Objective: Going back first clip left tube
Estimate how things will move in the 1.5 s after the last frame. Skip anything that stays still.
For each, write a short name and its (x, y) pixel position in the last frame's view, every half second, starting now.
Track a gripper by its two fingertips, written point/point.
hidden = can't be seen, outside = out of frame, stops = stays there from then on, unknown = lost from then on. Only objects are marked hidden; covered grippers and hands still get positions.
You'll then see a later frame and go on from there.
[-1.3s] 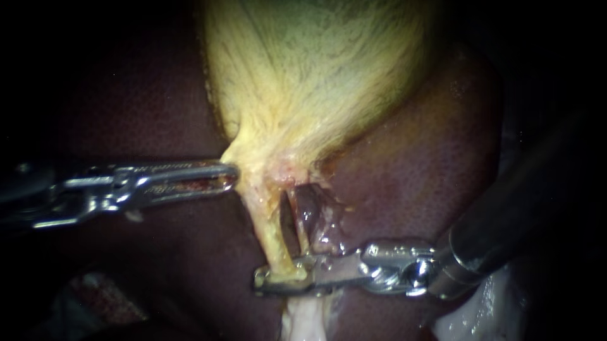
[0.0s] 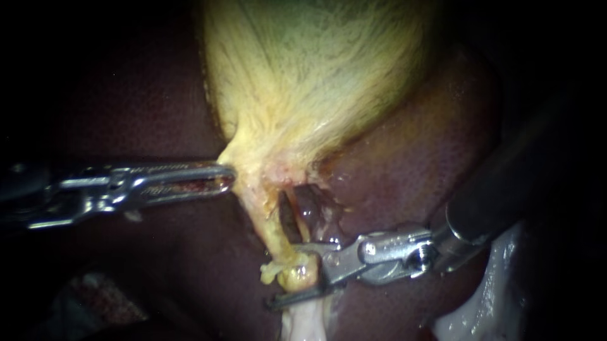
right gripper: (276, 250)/(267, 304) (287, 223)/(286, 279) (335, 217)/(336, 276) (361, 194)/(362, 256)

